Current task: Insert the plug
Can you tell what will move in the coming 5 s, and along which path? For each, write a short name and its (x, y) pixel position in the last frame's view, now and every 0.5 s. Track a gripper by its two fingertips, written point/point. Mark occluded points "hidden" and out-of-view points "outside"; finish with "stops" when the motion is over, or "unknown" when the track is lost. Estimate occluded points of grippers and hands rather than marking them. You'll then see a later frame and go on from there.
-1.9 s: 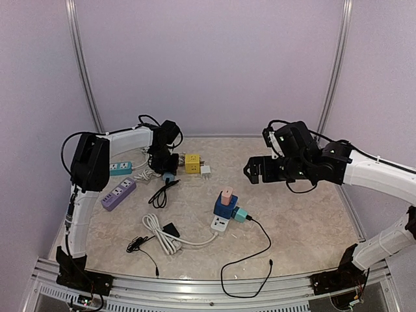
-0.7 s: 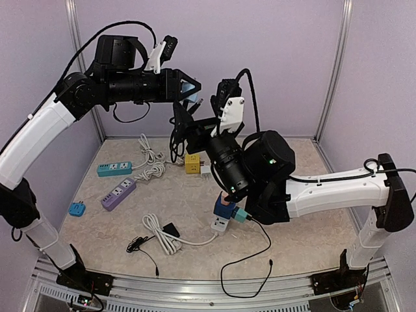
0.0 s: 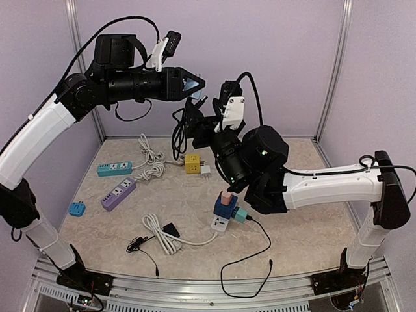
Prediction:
light blue charger with black cable: (194, 88) (199, 90) (204, 92) (218, 98) (256, 164) (256, 197) (245, 194) (232, 185) (220, 176) (242, 172) (257, 179)
dark blue cube socket: (225, 207) (225, 207) (225, 207) (225, 207) (225, 207) (225, 207) (221, 208) (216, 209) (212, 211) stops
pink charger: (226, 196) (226, 196) (226, 196) (226, 196) (226, 196) (226, 196) (222, 197) (217, 198) (212, 199) stops
teal charger with black cable: (240, 214) (240, 214) (240, 214) (240, 214) (240, 214) (240, 214) (237, 213) (233, 212) (229, 210) stops
white power strip with coiled cord: (222, 217) (222, 217) (222, 217) (222, 217) (222, 217) (222, 217) (220, 218) (217, 220) (213, 221) stops
black power adapter with thin cable: (170, 231) (170, 231) (170, 231) (170, 231) (170, 231) (170, 231) (173, 235) (176, 240) (180, 245) stops
robot's left gripper: (194, 83)/(203, 83) (202, 89)/(210, 90) (204, 85)/(212, 86) (192, 87)/(207, 105) (189, 181)/(184, 201) (199, 215)/(195, 225) (209, 226)/(206, 232) (211, 235)/(206, 246) (190, 220)/(179, 237) (211, 184)/(190, 207) (221, 196)/(199, 214)
robot's right gripper: (187, 103)/(213, 101) (188, 99)/(203, 96) (197, 95)/(205, 94) (207, 105)/(215, 103) (254, 167)/(260, 165) (260, 204)/(265, 204) (236, 206)/(240, 206) (213, 194)/(216, 194) (217, 183)/(222, 183) (244, 178)/(249, 176) (257, 186)/(262, 185)

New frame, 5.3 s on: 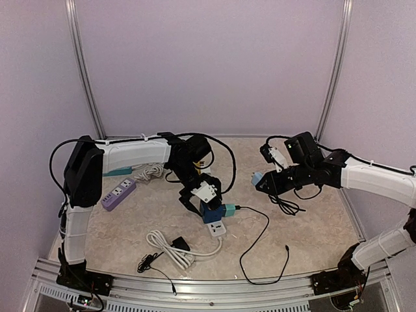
light blue charger with black cable: (257, 179) (259, 179) (258, 184) (251, 192) (229, 188) (214, 182) (214, 183) (216, 177) (217, 173) (218, 173) (226, 185)
teal charger with black cable: (229, 210) (227, 205) (225, 202) stops
black power adapter with thin cable: (180, 245) (187, 245) (197, 246) (201, 246) stops
robot's left gripper: (220, 200)/(201, 216) (216, 201)/(203, 218) (212, 196)/(206, 221) (198, 175)/(192, 203) (207, 164)/(203, 191) (205, 177)/(204, 192) (207, 178)/(206, 185) (209, 170)/(209, 176) (210, 167)/(210, 173) (210, 167)/(210, 173) (208, 163)/(207, 186)
robot's right gripper: (258, 187)/(262, 185) (259, 186)/(263, 185) (255, 192)/(259, 190) (257, 196)/(259, 192) (228, 190)/(230, 183) (213, 193)/(216, 186) (212, 194)/(214, 186) (226, 184)/(240, 162) (218, 175)/(224, 164) (215, 181)/(220, 170) (219, 180)/(221, 176)

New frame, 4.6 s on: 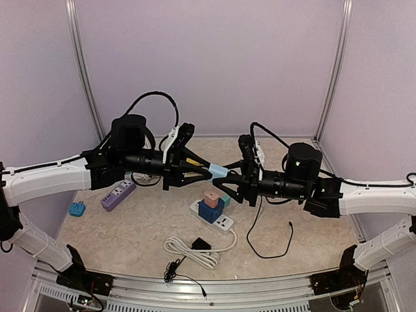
light blue charger with black cable: (218, 173) (228, 187) (238, 225) (237, 224) (236, 224) (234, 223) (232, 222) (234, 220) (233, 216) (228, 210) (226, 207)
teal charger with black cable: (224, 201) (224, 201) (224, 201) (224, 201) (224, 201) (224, 200) (225, 200) (226, 199) (225, 196) (219, 191) (216, 189)
black power adapter with thin cable: (201, 246) (201, 246) (201, 246) (201, 246) (201, 246) (205, 245) (209, 244) (213, 244) (215, 242) stops
robot's left gripper: (210, 167)/(210, 173) (207, 162)/(206, 189) (198, 185)/(191, 212) (210, 187)/(203, 211) (214, 198)/(208, 218) (213, 203)/(209, 221) (216, 203)/(213, 220) (218, 202)/(215, 219) (218, 202)/(216, 219) (212, 196)/(212, 212) (210, 194)/(209, 211)
robot's right gripper: (214, 181)/(219, 171) (221, 180)/(223, 176) (240, 230)/(243, 227) (239, 227)/(241, 224) (236, 228)/(239, 224) (234, 227)/(236, 223) (234, 226)/(236, 221) (237, 223)/(239, 218) (235, 222)/(237, 218) (228, 215)/(229, 211) (227, 212)/(227, 208)

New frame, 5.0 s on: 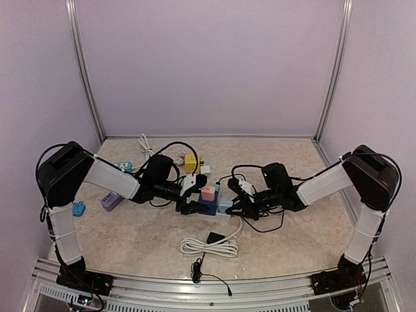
light blue charger with black cable: (226, 207) (224, 204) (220, 199) (215, 201) (215, 208) (215, 211) (214, 211) (216, 214) (215, 214) (220, 219) (220, 219)
dark blue cube socket: (208, 203) (207, 200) (203, 196) (199, 198) (198, 207) (195, 212) (192, 213) (192, 213) (194, 214) (197, 219) (199, 218)
pink charger: (208, 193) (207, 189) (203, 185) (199, 188) (198, 196) (195, 201) (191, 201) (191, 202) (192, 204) (195, 209) (196, 208)
teal charger with black cable: (216, 189) (214, 187) (210, 182) hidden hidden hidden (196, 198) stops
white power strip with coiled cord: (208, 211) (207, 207) (203, 203) (199, 206) (197, 214) (195, 218) (194, 218) (194, 218) (195, 219) (199, 225) (201, 224)
black power adapter with thin cable: (216, 239) (216, 236) (217, 231) (217, 230) (218, 232) (218, 233) (218, 233) (218, 233) (218, 233) (218, 237) (218, 237)
robot's left gripper: (209, 194)/(209, 210) (208, 191)/(209, 207) (205, 187)/(207, 202) (210, 188)/(212, 203) (212, 200)/(212, 215) (209, 194)/(206, 222) (200, 197)/(198, 224) (193, 199)/(195, 223) (193, 206)/(194, 220) (200, 211)/(197, 226) (201, 211)/(198, 225)
robot's right gripper: (226, 212)/(227, 208) (223, 208)/(224, 205) (220, 204)/(221, 200) (215, 205)/(216, 201) (218, 216)/(219, 211) (216, 216)/(217, 212) (215, 215)/(216, 211) (218, 219)/(218, 215) (217, 218)/(217, 214) (222, 224)/(222, 220) (222, 224)/(222, 220)

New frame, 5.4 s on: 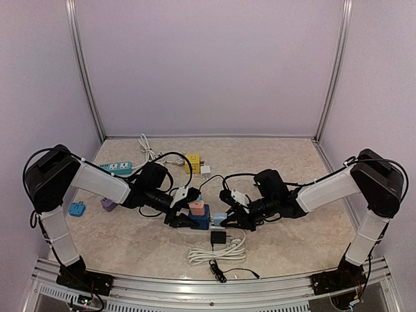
light blue charger with black cable: (220, 219) (220, 219) (218, 217) (215, 213) (212, 209) (213, 212) (216, 224) (216, 222) (216, 222) (215, 223) (207, 223)
dark blue cube socket: (199, 218) (200, 217) (200, 215) (198, 211) (196, 208) (197, 210) (200, 219) (200, 218) (200, 218) (201, 217) (199, 214)
pink charger: (196, 208) (197, 207) (197, 205) (196, 201) (195, 197) (196, 200) (200, 211) (200, 208) (200, 208) (201, 207) (199, 203)
white power strip with coiled cord: (201, 224) (202, 223) (201, 222) (199, 217) (198, 214) (198, 215) (199, 221) stops
black power adapter with thin cable: (218, 237) (218, 237) (218, 237) (218, 237) (218, 235) (218, 236) (219, 237) (219, 238) (219, 238) (219, 238) (206, 249)
robot's left gripper: (201, 210)/(198, 225) (201, 210)/(199, 224) (202, 209)/(200, 224) (200, 203)/(199, 217) (200, 202)/(199, 216) (201, 201)/(200, 216) (204, 211)/(198, 227) (199, 205)/(190, 231) (178, 211)/(177, 217) (181, 227)/(180, 229) (180, 200)/(180, 203)
robot's right gripper: (221, 224)/(222, 220) (221, 224)/(222, 220) (220, 224)/(221, 219) (214, 216)/(215, 212) (211, 214)/(211, 211) (209, 216)/(210, 208) (215, 214)/(218, 198) (217, 201)/(225, 189) (220, 202)/(225, 199) (217, 216)/(221, 214) (207, 224)/(211, 223)

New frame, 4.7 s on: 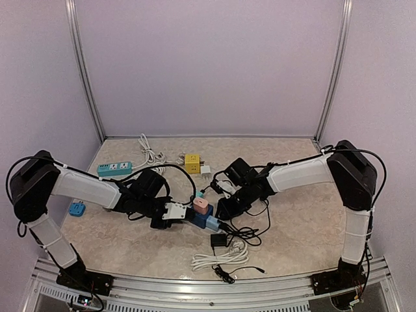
light blue charger with black cable: (213, 224) (202, 222) (198, 222) stops
teal charger with black cable: (198, 196) (201, 194) (202, 193) (202, 193) (205, 194) (215, 175) (215, 170) (212, 175) (211, 169) (211, 160) (214, 158)
black power adapter with thin cable: (219, 240) (196, 255) (188, 260) stops
robot's left gripper: (181, 219)/(181, 221) (177, 201)/(177, 205) (173, 188)/(176, 207) (169, 183)/(174, 205) (170, 184)/(175, 205) (180, 154)/(187, 179) (204, 161)/(206, 181) (208, 167)/(208, 182) (208, 169)/(209, 176) (208, 155)/(210, 159) (210, 158)/(211, 162)
robot's right gripper: (216, 219)/(220, 217) (208, 223)/(212, 221) (206, 177)/(215, 168) (203, 192)/(203, 179) (203, 198)/(203, 195) (227, 172)/(228, 166) (214, 175)/(216, 168) (211, 181)/(213, 173) (212, 186)/(220, 159) (229, 158)/(241, 141) (220, 159)/(224, 152)

